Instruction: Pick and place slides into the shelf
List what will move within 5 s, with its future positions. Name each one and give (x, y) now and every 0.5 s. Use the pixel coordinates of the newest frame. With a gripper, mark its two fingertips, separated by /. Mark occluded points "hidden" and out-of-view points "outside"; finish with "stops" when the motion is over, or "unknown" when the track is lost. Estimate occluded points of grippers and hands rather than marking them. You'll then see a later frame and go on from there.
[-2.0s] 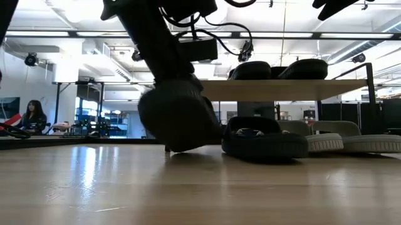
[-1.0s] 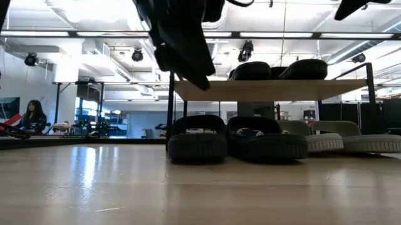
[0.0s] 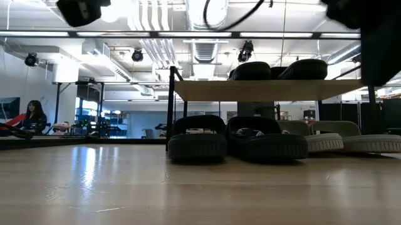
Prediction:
black slide sandal: (266, 139) (266, 139) (264, 139) (245, 138) (246, 138) (246, 138) (246, 138) (246, 138) (246, 138) (245, 138) (242, 138)
robot's left gripper: (108, 2)/(108, 2) (91, 0)/(91, 0) (95, 7)/(95, 7) (96, 9)/(96, 9) (97, 8)/(97, 8) (96, 8)/(96, 8) (96, 8)/(96, 8) (98, 12)/(98, 12) (101, 16)/(101, 16) stops
robot's right gripper: (370, 87)/(371, 87) (311, 133)/(312, 133) (289, 160)/(289, 160) (253, 142)/(254, 142) (214, 152)/(215, 152) (188, 153)/(189, 154) (172, 145)/(173, 146) (244, 138)/(245, 139) (276, 141)/(276, 141) (262, 143)/(263, 143) (255, 152)/(256, 152)

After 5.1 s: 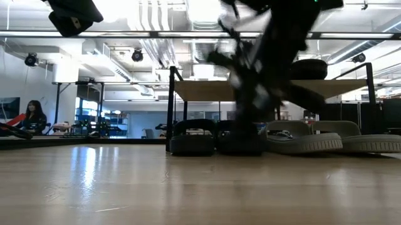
robot's left gripper: (101, 16)/(101, 16) (103, 17)/(103, 17) (102, 18)/(102, 18) (99, 22)/(99, 22) (87, 29)/(87, 29) (87, 29)/(87, 29) (90, 32)/(90, 32) (91, 41)/(91, 41) stops
robot's right gripper: (233, 135)/(233, 135) (156, 109)/(157, 109) (181, 136)/(182, 137) (177, 142)/(178, 143) (175, 137)/(176, 137) (171, 109)/(171, 109) (249, 108)/(249, 108) (240, 139)/(240, 140) (234, 146)/(235, 146) (228, 143)/(228, 143) (261, 115)/(262, 116)

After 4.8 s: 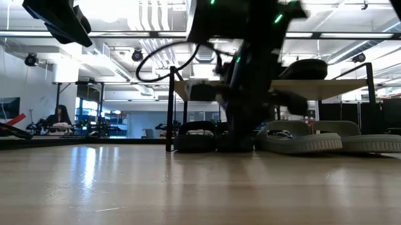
light grey slide sandal: (300, 137) (300, 137) (297, 137) (291, 137) (285, 137) (282, 137) stops
light grey slide sandal: (356, 137) (356, 137) (356, 137) (356, 137) (356, 137) (356, 137) (356, 137) (356, 137) (340, 136) (332, 137) (331, 137)
robot's left gripper: (91, 41)/(91, 41) (91, 42)/(91, 42) (90, 45)/(90, 45) (90, 46)/(90, 46) (91, 46)/(91, 46) (91, 46)/(91, 46) (91, 46)/(91, 46) (92, 46)/(92, 46) (95, 45)/(95, 45) (95, 46)/(95, 46) (111, 20)/(111, 20)
robot's right gripper: (232, 146)/(232, 146) (324, 115)/(324, 115) (327, 144)/(327, 144) (324, 154)/(325, 154) (297, 146)/(298, 146) (280, 139)/(280, 139) (360, 128)/(360, 128) outside (375, 145)/(375, 145) (344, 145)/(344, 145) outside

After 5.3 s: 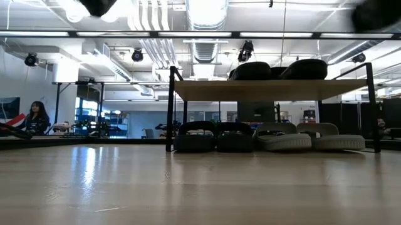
black slide sandal: (195, 136) (195, 136) (199, 136) (204, 137) (208, 137) stops
black slide sandal: (235, 137) (235, 137) (238, 137) (241, 137) (244, 137) stops
wooden shelf with black frame: (273, 108) (273, 108) (277, 108) (281, 108) stops
black slide sandal: (249, 71) (249, 71) (254, 72) (259, 72) (262, 72) stops
black slide sandal: (300, 70) (300, 70) (304, 71) (308, 71) stops
robot's left gripper: outside outside outside (139, 23)/(139, 23) (109, 37)/(109, 37) (102, 50)/(102, 50) (103, 58)/(103, 58) (106, 69)/(106, 69) (108, 66)/(108, 66) (108, 67)/(108, 67) (109, 48)/(109, 48)
robot's right gripper: outside outside (307, 0)/(307, 1) (329, 26)/(329, 26) (330, 10)/(330, 10) outside outside (352, 42)/(351, 43) outside (374, 31)/(373, 32) (359, 34)/(358, 34)

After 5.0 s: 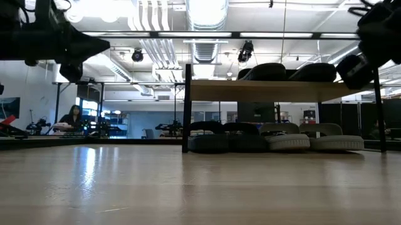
robot's left gripper: (109, 48)/(109, 48) (132, 38)/(132, 38) (180, 68)/(180, 68) (188, 73)/(188, 73) (186, 79)/(186, 79) (176, 70)/(176, 70) (176, 7)/(176, 7) (172, 11)/(172, 11) (166, 27)/(166, 27) (160, 54)/(160, 54) (162, 59)/(162, 59)
robot's right gripper: (359, 34)/(358, 34) (376, 23)/(376, 24) (376, 23)/(376, 23) (376, 14)/(375, 15) (376, 13)/(375, 14) outside outside (386, 23)/(386, 24) outside (400, 130)/outside (364, 114)/(365, 114)

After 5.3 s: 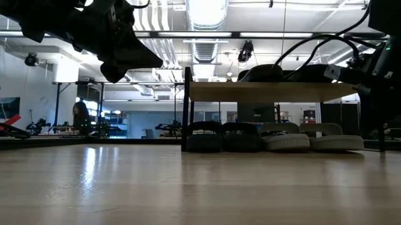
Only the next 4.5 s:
robot's left gripper: (162, 59)/(162, 59) (162, 59)/(162, 59) (162, 59)/(162, 59) (162, 59)/(162, 59) (162, 59)/(162, 59) (164, 52)/(164, 52) (172, 16)/(172, 16) (172, 18)/(172, 18) (172, 30)/(172, 30) (156, 30)/(156, 30)
robot's right gripper: (365, 133)/(365, 133) (350, 136)/(351, 137) (358, 148)/(358, 149) (355, 142)/(355, 142) (344, 136)/(345, 136) (296, 16)/(296, 16) outside outside (320, 1)/(320, 1) (331, 24)/(331, 24)

